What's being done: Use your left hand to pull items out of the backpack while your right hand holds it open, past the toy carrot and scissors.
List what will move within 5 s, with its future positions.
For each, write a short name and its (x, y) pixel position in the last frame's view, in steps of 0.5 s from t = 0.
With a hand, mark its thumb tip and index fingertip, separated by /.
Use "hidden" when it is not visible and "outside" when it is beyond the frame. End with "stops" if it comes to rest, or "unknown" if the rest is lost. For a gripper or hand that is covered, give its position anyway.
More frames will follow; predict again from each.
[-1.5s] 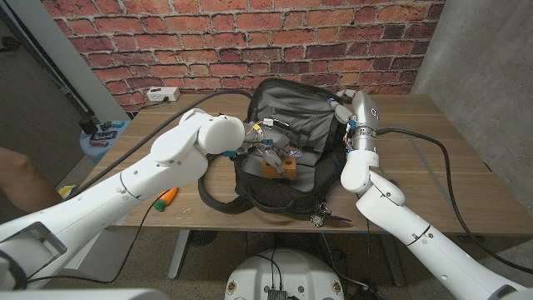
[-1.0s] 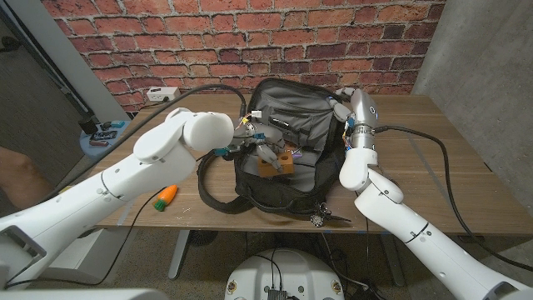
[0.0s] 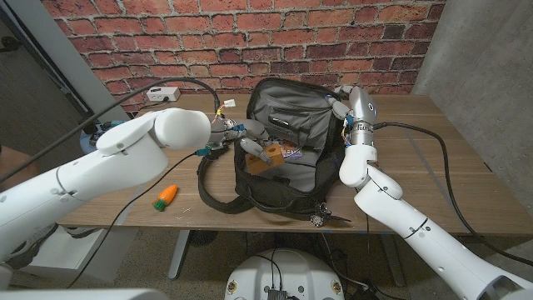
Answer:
brown wooden block: (265, 158) (257, 154) (249, 149) (241, 146) (233, 143) (224, 141) (218, 137) (218, 132) (220, 128) (222, 124) (223, 122)
left robot hand: (269, 161)/(271, 145) (261, 155)/(261, 140) (254, 150)/(251, 135) (246, 145)/(242, 131) (238, 142)/(232, 129) (229, 138)/(223, 126) (223, 134)/(216, 122) (224, 130)/(215, 118) (226, 126)/(217, 114) (227, 122)/(218, 111) (229, 120)/(220, 110)
right robot hand: (327, 97)/(334, 91) (327, 97)/(334, 90) (327, 96)/(333, 89) (326, 96)/(332, 89) (324, 97)/(330, 90) (322, 98)/(328, 91) (322, 102)/(328, 94) (321, 105)/(328, 97) (320, 107)/(327, 99) (320, 109)/(327, 102) (318, 112)/(325, 105)

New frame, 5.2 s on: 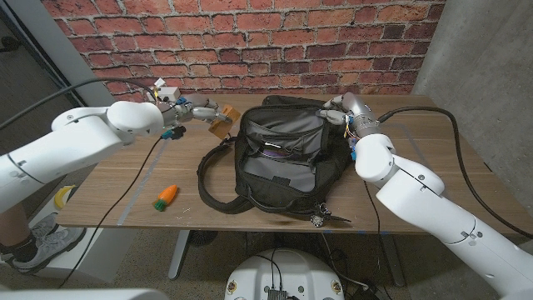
brown wooden block: (224, 122) (222, 124) (223, 125) (224, 125) (226, 124) (224, 126) (219, 129) (214, 131) (209, 132) (204, 134) (200, 135)
left robot hand: (230, 120)/(221, 109) (228, 123)/(218, 113) (228, 123)/(218, 114) (229, 123)/(219, 114) (231, 122)/(221, 113) (229, 124)/(220, 114) (224, 127)/(214, 117) (219, 129)/(209, 119) (215, 130)/(204, 120) (210, 131)/(199, 121) (206, 132)/(195, 122)
right robot hand: (317, 112)/(324, 106) (315, 117)/(321, 109) (314, 121)/(320, 114) (313, 126)/(319, 120) (313, 133)/(318, 126) (311, 139)/(317, 132) (310, 140)/(316, 133) (308, 141)/(311, 134) (305, 142)/(306, 135) (302, 142)/(300, 137) (302, 139)/(299, 134)

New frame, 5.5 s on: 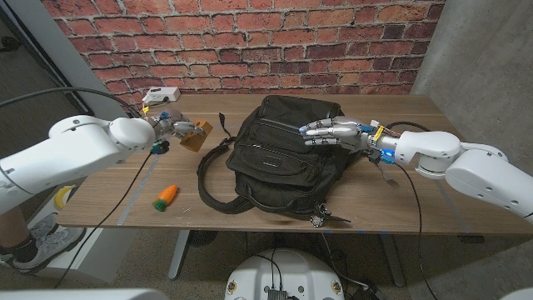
brown wooden block: (197, 135) (197, 135) (197, 135) (192, 136) (189, 137) (186, 139) (184, 140) (181, 138) stops
left robot hand: (203, 133)/(192, 123) (202, 132)/(192, 123) (202, 132)/(192, 123) (199, 133)/(187, 124) (196, 134)/(185, 125) (193, 136)/(182, 127) (191, 138)/(180, 128) (188, 135)/(178, 126) stops
right robot hand: (302, 134)/(300, 129) (304, 130)/(301, 124) (307, 125)/(305, 119) (315, 119)/(312, 112) (320, 114)/(317, 108) (324, 111)/(322, 104) (331, 110)/(329, 101) (347, 108)/(348, 97) (364, 106)/(366, 93) (377, 106)/(380, 91) (383, 108)/(386, 93)

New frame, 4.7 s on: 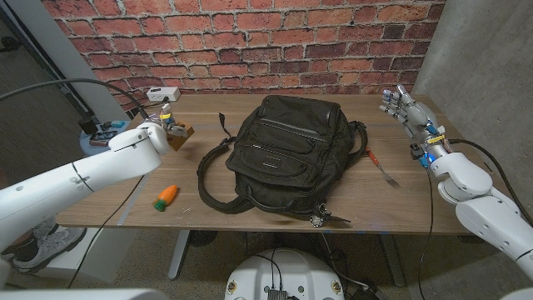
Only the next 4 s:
brown wooden block: (178, 136) (180, 137) (183, 137) (187, 137) stops
left robot hand: (186, 134)/(176, 125) (188, 136)/(178, 126) (191, 136)/(181, 127) (193, 134)/(185, 127) stops
right robot hand: (381, 107)/(384, 92) (384, 109)/(387, 94) (385, 112)/(388, 98) (383, 115)/(386, 101) (381, 116)/(384, 102) (378, 116)/(381, 103) (376, 116)/(378, 102) (373, 115)/(376, 102) (371, 114)/(374, 101)

